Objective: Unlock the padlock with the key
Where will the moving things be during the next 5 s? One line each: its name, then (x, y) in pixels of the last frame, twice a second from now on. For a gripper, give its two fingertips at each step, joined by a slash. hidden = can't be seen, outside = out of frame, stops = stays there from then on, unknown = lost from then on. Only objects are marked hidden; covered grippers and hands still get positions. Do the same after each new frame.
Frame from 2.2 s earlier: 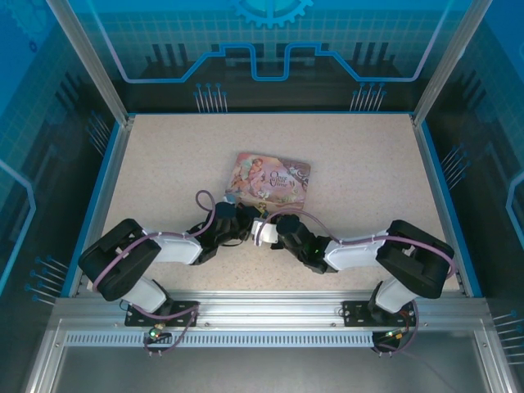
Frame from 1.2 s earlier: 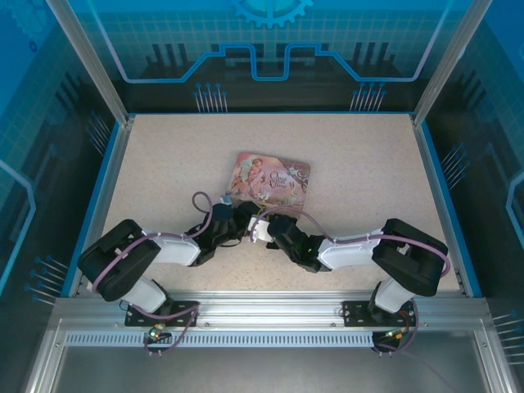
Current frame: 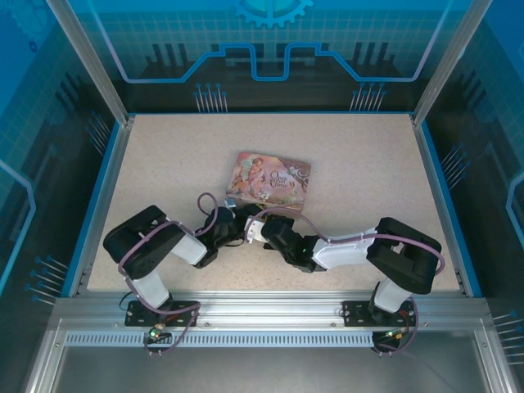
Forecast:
small blue padlock: hidden hidden hidden hidden (267, 214) (267, 214) (267, 214) (267, 214) (267, 214) (270, 214) (278, 214)
robot's left gripper: (263, 216)/(264, 210) (264, 215)/(264, 213) (264, 215)/(264, 213) (271, 216)/(271, 214) (272, 216)/(272, 214) (266, 215)/(267, 213) (259, 227)/(263, 217) (210, 188)/(221, 174) (219, 178)/(234, 166) (237, 183)/(248, 175) (233, 184)/(246, 175)
robot's right gripper: (268, 219)/(268, 218) (268, 218)/(268, 218) (269, 219)/(269, 218) (276, 220)/(276, 220) (275, 222)/(278, 220) (285, 221)/(301, 212) (294, 212)/(318, 209) (292, 201)/(316, 201) (289, 191)/(313, 194) (288, 181)/(310, 184) (301, 167)/(324, 170)

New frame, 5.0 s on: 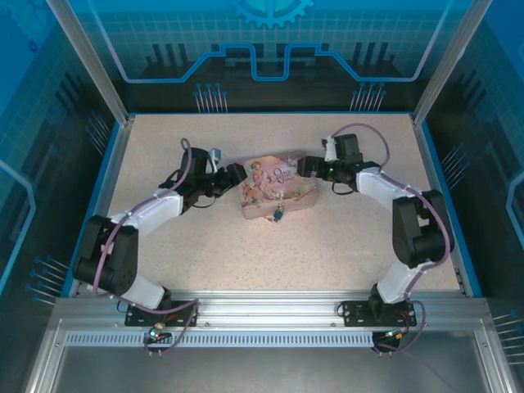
small blue padlock: (278, 214) (278, 214) (278, 214) (279, 214) (279, 214) (279, 213) (283, 212) (290, 208) (297, 205) stops
small metal keys on ring: (272, 219) (272, 219) (272, 219) (272, 219) (272, 219) (271, 219) (278, 218) (286, 215) (294, 212) stops
robot's left gripper: (233, 184)/(246, 175) (244, 164)/(256, 158) (264, 171)/(276, 166) (265, 173)/(277, 168) (265, 173)/(277, 168) (265, 173)/(276, 168) (262, 175)/(273, 170) stops
robot's right gripper: (300, 168)/(323, 171) (301, 208)/(315, 210) (283, 222)/(290, 224) (278, 218)/(284, 220) (276, 216)/(281, 219) (277, 217)/(278, 217) (282, 217)/(283, 217) (294, 210)/(295, 211) (299, 206)/(301, 208) (302, 206)/(306, 208) (302, 208)/(309, 210)

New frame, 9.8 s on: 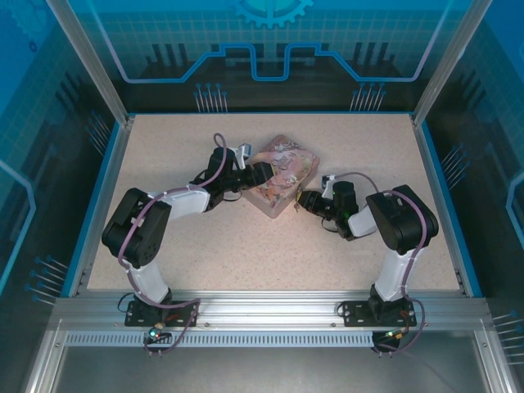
pink illustrated tin box: (280, 176) (280, 176) (280, 176) (280, 176) (279, 175) (278, 174) (277, 175) (273, 176) (270, 177) stops
small blue padlock: (300, 195) (300, 196) (300, 196) (300, 195) (300, 193) (302, 190) (304, 191) (305, 199) (307, 207) (306, 224) (304, 241)
small metal keys on ring: (297, 206) (297, 207) (298, 206) (298, 205) (298, 202) (299, 199) (301, 201) (305, 210) (308, 218) (309, 236) (308, 254)
robot's left gripper: (263, 177)/(273, 172) (263, 177)/(273, 172) (263, 177)/(273, 172) (263, 177)/(273, 172) (263, 177)/(273, 172) (263, 177)/(273, 173) (265, 178)/(275, 174) (265, 178)/(275, 174) (247, 178)/(262, 170) (218, 174)/(235, 164) (211, 180)/(228, 168)
robot's right gripper: (298, 196)/(301, 198) (298, 197)/(302, 199) (300, 199)/(301, 199) (301, 198)/(301, 198) (302, 195)/(302, 195) (302, 194)/(302, 194) (305, 190)/(305, 190) (311, 186)/(311, 186) (321, 188)/(322, 188) (304, 238)/(305, 238) (308, 241)/(313, 243)

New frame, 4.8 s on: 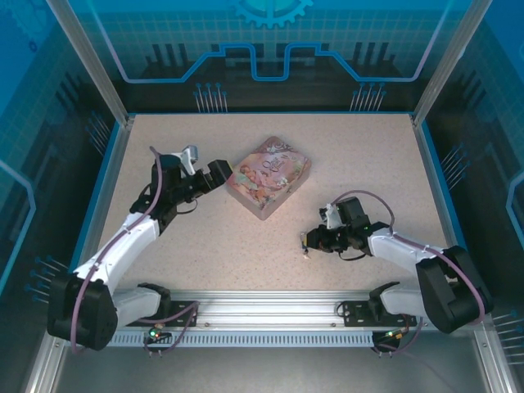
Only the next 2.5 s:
robot's left gripper: (213, 179)/(231, 168) (202, 181)/(221, 169) (155, 184)/(181, 173) (154, 196)/(181, 189) (168, 189)/(194, 187) (170, 182)/(196, 181)
robot's right gripper: (305, 243)/(308, 243) (316, 231)/(330, 235) (354, 191)/(383, 195) (349, 184)/(376, 186) (338, 187)/(365, 183) (339, 185)/(366, 181)

